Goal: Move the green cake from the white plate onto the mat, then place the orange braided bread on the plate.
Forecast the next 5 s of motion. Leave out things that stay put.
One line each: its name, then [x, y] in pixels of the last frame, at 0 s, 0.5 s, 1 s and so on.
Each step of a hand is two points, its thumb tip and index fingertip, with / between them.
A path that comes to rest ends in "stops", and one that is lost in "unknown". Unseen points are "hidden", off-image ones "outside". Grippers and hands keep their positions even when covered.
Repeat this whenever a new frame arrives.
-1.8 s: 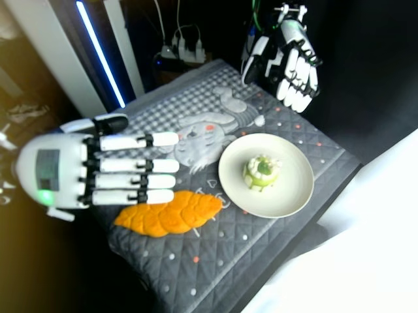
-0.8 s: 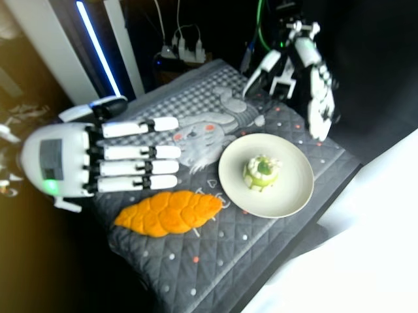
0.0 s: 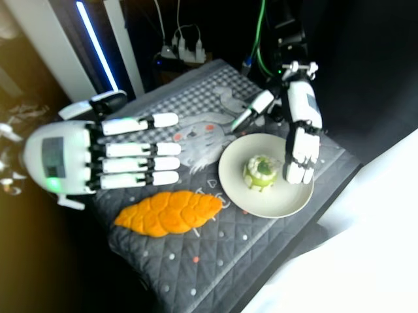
green cake: [262, 173] [262, 173] [259, 171] [258, 167] [252, 141] [232, 112] [210, 104] [202, 107] [203, 108] stops
left robot hand: [126, 95]/[178, 119] [126, 94]/[179, 116] [126, 94]/[178, 115] [125, 94]/[177, 113] [125, 92]/[177, 113] [126, 91]/[177, 114] [126, 94]/[177, 115] [127, 94]/[177, 115] [128, 107]/[178, 131] [129, 129]/[179, 158] [130, 151]/[180, 185]
right robot hand: [232, 130]/[290, 181] [231, 137]/[283, 187] [239, 147]/[272, 185] [243, 150]/[265, 179] [237, 125]/[255, 154] [217, 94]/[230, 122] [198, 85]/[208, 111] [192, 89]/[201, 115] [197, 88]/[211, 116] [207, 81]/[229, 113] [217, 75]/[247, 111]

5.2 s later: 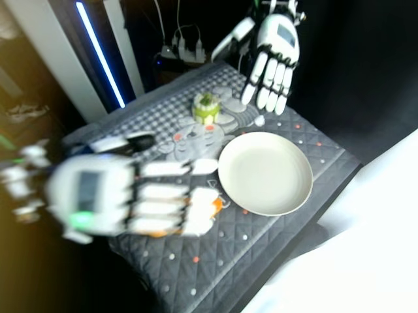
orange braided bread: [169, 213] [169, 213] [169, 213] [169, 212] [165, 206] [164, 193] [177, 169] [207, 158] [232, 183] [240, 195] [246, 198]
left robot hand: [154, 138]/[217, 166] [159, 151]/[224, 185] [156, 162]/[220, 203] [154, 177]/[212, 217] [155, 194]/[199, 217] [156, 182]/[197, 199] [169, 159]/[210, 169] [194, 143]/[237, 157] [212, 166]/[260, 186] [221, 182]/[271, 203] [198, 135]/[281, 144]
right robot hand: [212, 60]/[244, 103] [223, 54]/[251, 98] [218, 56]/[246, 96] [219, 59]/[245, 95] [219, 54]/[243, 94] [208, 64]/[236, 93] [202, 73]/[222, 103] [193, 74]/[209, 108] [181, 75]/[187, 107] [178, 76]/[184, 108] [199, 78]/[216, 108]

